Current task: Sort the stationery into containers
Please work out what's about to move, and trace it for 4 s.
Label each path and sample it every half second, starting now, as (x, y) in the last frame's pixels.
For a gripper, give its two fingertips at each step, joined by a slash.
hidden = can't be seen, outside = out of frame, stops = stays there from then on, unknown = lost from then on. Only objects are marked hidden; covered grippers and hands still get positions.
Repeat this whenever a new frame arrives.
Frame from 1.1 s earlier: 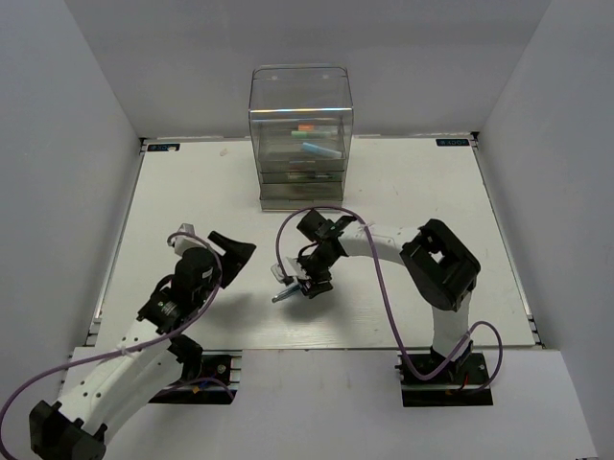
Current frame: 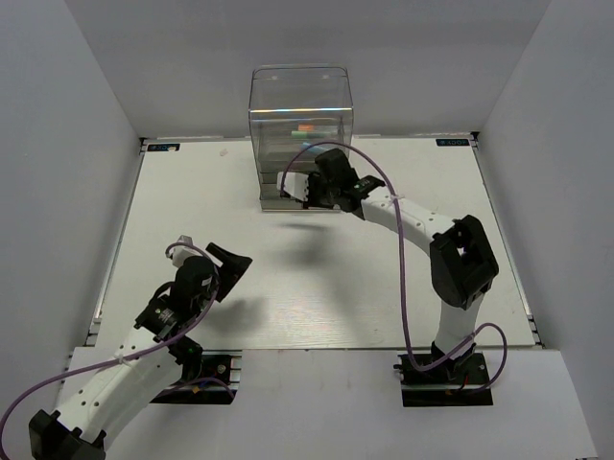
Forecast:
clear plastic drawer: (301, 193) (301, 193) (301, 193) (301, 193) (301, 193) (301, 192) (302, 185) (302, 179) (302, 178)
robot's right gripper: (311, 197)/(312, 194) (312, 186)/(312, 183) (311, 188)/(311, 184) (309, 198)/(310, 184) (302, 203)/(302, 203) (303, 207)/(303, 207) (307, 198)/(307, 198) (310, 191)/(310, 191) (312, 190)/(312, 190)

